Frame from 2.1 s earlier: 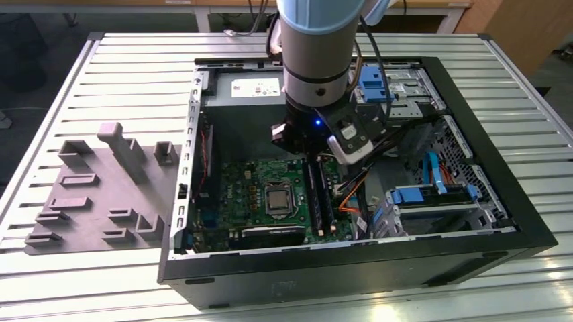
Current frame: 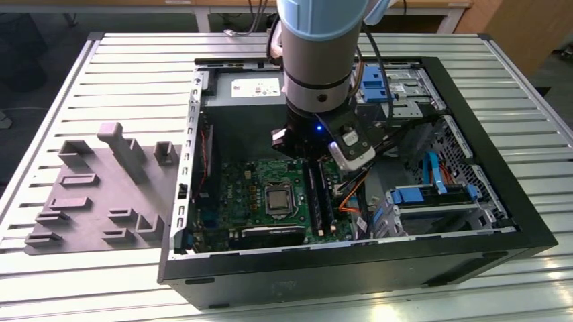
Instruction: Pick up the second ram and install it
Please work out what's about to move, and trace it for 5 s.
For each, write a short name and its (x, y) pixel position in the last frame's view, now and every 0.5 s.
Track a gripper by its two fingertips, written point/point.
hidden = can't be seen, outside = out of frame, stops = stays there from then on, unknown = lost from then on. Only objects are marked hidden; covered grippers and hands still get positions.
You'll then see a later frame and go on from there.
gripper: (313, 165)/(312, 165) (313, 166)/(312, 166) (313, 168)/(313, 168) (313, 169)/(313, 169) (314, 171)/(313, 171) (314, 172)/(313, 172) (314, 173)/(314, 173) (314, 175)/(314, 175) stops

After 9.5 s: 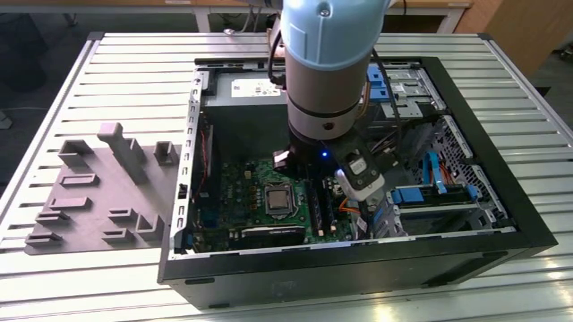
gripper: (316, 185)/(316, 185) (316, 185)/(316, 185) (316, 186)/(316, 186) (316, 187)/(316, 187) (317, 188)/(316, 188) (317, 189)/(316, 189) (317, 191)/(317, 191) (317, 192)/(317, 192) (318, 194)/(317, 194) stops

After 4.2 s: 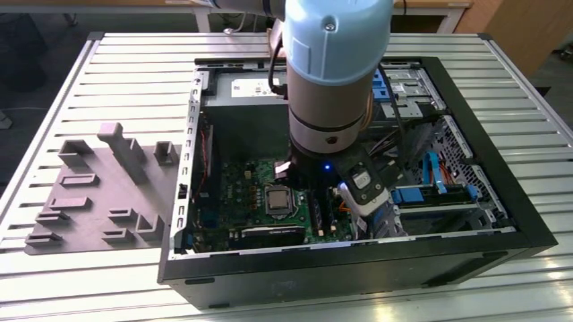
gripper: (318, 194)/(317, 194) (318, 196)/(318, 196) (318, 198)/(318, 198) (319, 200)/(318, 200) (319, 202)/(319, 202) (319, 203)/(319, 203) (319, 204)/(319, 204) stops

